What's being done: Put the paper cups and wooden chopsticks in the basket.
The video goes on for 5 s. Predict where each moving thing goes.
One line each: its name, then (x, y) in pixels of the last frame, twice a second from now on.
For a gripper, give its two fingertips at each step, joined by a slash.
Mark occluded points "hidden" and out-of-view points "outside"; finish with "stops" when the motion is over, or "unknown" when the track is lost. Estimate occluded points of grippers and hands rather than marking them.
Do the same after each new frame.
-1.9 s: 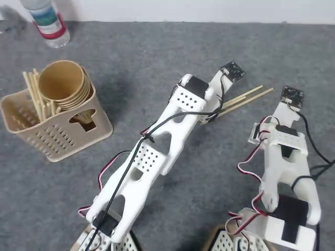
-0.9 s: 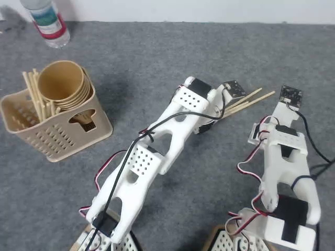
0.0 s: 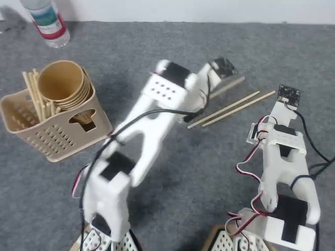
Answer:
wooden chopstick: (205, 98) (92, 62) hidden (35, 112) (39, 108) stops
left gripper: (181, 108)/(185, 112) (82, 83)/(88, 83) (12, 93)/(14, 92) (0, 97)/(0, 97) (0, 101)/(4, 90) (53, 106)/(71, 100) (116, 108)/(140, 112) (175, 108)/(191, 119) (198, 109)/(210, 123) (195, 114)/(205, 128) (194, 123)/(200, 132)
right gripper: (265, 143)/(273, 144) (265, 143)/(273, 144) (264, 143)/(272, 144) (262, 142)/(270, 144) (260, 142)/(268, 144) (262, 143)/(270, 144) (267, 144)/(275, 145) (276, 146)/(284, 148) (279, 146)/(287, 149) (278, 146)/(286, 149) (275, 148)/(283, 151)

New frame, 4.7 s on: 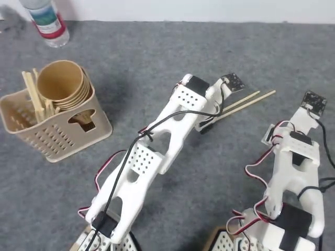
wooden chopstick: (224, 110) (230, 115) (223, 108) (151, 64) (9, 95) (21, 117) (36, 106) stops
wooden chopstick: (239, 109) (245, 116) stops
left gripper: (192, 117)/(202, 131) (196, 127)/(199, 132) (187, 121)/(190, 126) (118, 87)/(123, 89) (2, 85)/(9, 81) (1, 108)/(6, 105) (20, 107)/(38, 97) (87, 107)/(107, 106) (151, 108)/(170, 116) (194, 110)/(206, 123) (207, 113)/(216, 125)
right gripper: (278, 146)/(286, 149) (273, 150)/(281, 153) (270, 152)/(278, 154) (270, 149)/(277, 151) (269, 148)/(277, 150) (267, 147)/(275, 150) (267, 147)/(275, 150) (267, 147)/(275, 150) (272, 149)/(280, 152) (280, 151)/(288, 155) (280, 152)/(288, 155)

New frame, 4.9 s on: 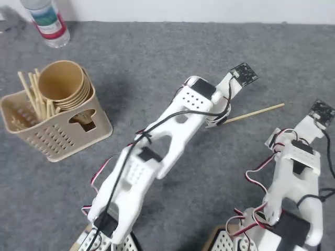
wooden chopstick: (245, 116) (244, 113) (241, 123) (203, 131) (184, 86) (44, 105) (22, 124) (30, 129) (35, 130) (39, 131) (41, 132)
left gripper: (207, 112)/(217, 124) (206, 117)/(214, 128) (203, 131)/(206, 136) (170, 141)/(173, 145) (148, 116)/(152, 120) (29, 100)/(33, 98) (0, 104)/(4, 100) (4, 104)/(14, 97) (3, 104)/(14, 92) (12, 108)/(27, 96) (54, 113)/(76, 108)
right gripper: (281, 152)/(288, 155) (280, 151)/(287, 155) (280, 151)/(287, 155) (280, 151)/(287, 155) (278, 150)/(286, 154) (276, 150)/(283, 153) (273, 149)/(281, 152) (273, 149)/(280, 152) (273, 149)/(280, 152) (272, 149)/(279, 152) (258, 136)/(266, 138)

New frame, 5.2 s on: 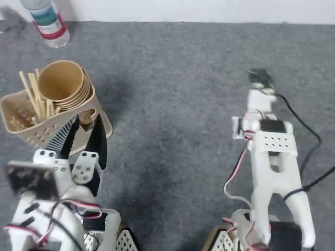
wooden chopstick: (42, 107) (42, 107) (42, 107) (42, 107) (42, 107) (42, 109) (44, 115) (43, 112) stops
wooden chopstick: (37, 107) (37, 107) (37, 107) (37, 107) (37, 107) (37, 108) (39, 114) (39, 111) (39, 108) (40, 108) (41, 110)
wooden chopstick: (41, 133) (41, 133) (41, 133) (41, 133) (41, 133) (42, 135) (46, 143) (44, 139) (42, 135) (42, 134) (44, 136)
stack of brown paper cups: (66, 89) (66, 89) (66, 89) (66, 89) (66, 89) (66, 91) (68, 99) (67, 96) (67, 92) (67, 91) (68, 94)
left gripper: (77, 115)/(99, 113) (52, 136)/(66, 131) (26, 158)/(33, 148) (0, 180)/(0, 165) (0, 193)/(1, 177) (0, 201)/(7, 187) (0, 201)/(13, 186) stops
right gripper: (250, 128)/(258, 128) (206, 117)/(216, 111) (163, 106)/(174, 95) (120, 95)/(133, 78) (86, 90)/(101, 71) (75, 98)/(90, 80) (78, 99)/(92, 83) (81, 92)/(96, 73) (83, 84)/(100, 63) (85, 83)/(103, 58) (84, 93)/(104, 60)

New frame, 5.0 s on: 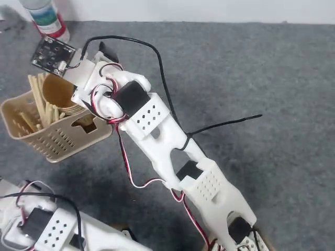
wooden chopstick: (43, 110) (49, 124) (49, 121) (59, 110) (88, 93) (126, 74) (149, 62) (144, 63) stops
wooden chopstick: (41, 110) (47, 125) (47, 121) (57, 111) (87, 94) (126, 74) (148, 62) (143, 63) stops
wooden chopstick: (44, 136) (51, 145) (49, 142) (58, 133) (84, 117) (117, 96) (134, 81) (130, 83) stops
beige plastic basket: (57, 118) (58, 123) (57, 121) (67, 112) (97, 98) (135, 85) (156, 76) (150, 78) stops
stack of brown paper cups: (68, 94) (72, 105) (73, 100) (82, 92) (112, 80) (154, 67) (178, 61) (169, 61) stops
right gripper: (84, 93)/(104, 60) (86, 98)/(107, 62) (89, 91)/(96, 81) (98, 82)/(103, 77) (128, 72)/(133, 68) (170, 59)/(175, 57) (194, 55)/(200, 54) (184, 54)/(196, 49) (184, 50)/(201, 45) (183, 52)/(201, 49) (179, 58)/(198, 57)

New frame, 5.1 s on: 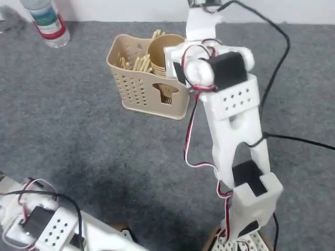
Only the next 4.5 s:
wooden chopstick: (145, 61) (145, 61) (149, 62) (158, 64) (168, 66) (175, 64) stops
wooden chopstick: (143, 61) (144, 62) (148, 63) (157, 64) (167, 66) (174, 64) stops
wooden chopstick: (130, 82) (130, 82) (134, 83) (144, 87) (155, 92) (160, 87) stops
beige plastic basket: (150, 77) (150, 77) (155, 77) (165, 78) (176, 80) (182, 80) stops
stack of brown paper cups: (169, 60) (169, 60) (175, 61) (187, 61) (196, 62) (204, 61) stops
left gripper: (3, 199)/(16, 184) (3, 199)/(16, 184) (3, 199)/(16, 184) (3, 199)/(16, 184) (3, 199)/(16, 184) (3, 199)/(16, 184) (17, 185)/(32, 173) (47, 151)/(66, 143) (66, 128)/(83, 123) (76, 124)/(89, 121)
right gripper: (178, 59)/(198, 58) (178, 59)/(193, 58) (189, 61)/(197, 60) (204, 60)/(211, 60) (214, 61)/(222, 61) (223, 58)/(235, 59) (240, 77)/(257, 78) (259, 120)/(276, 119) (260, 137)/(276, 137) (256, 136)/(272, 138)

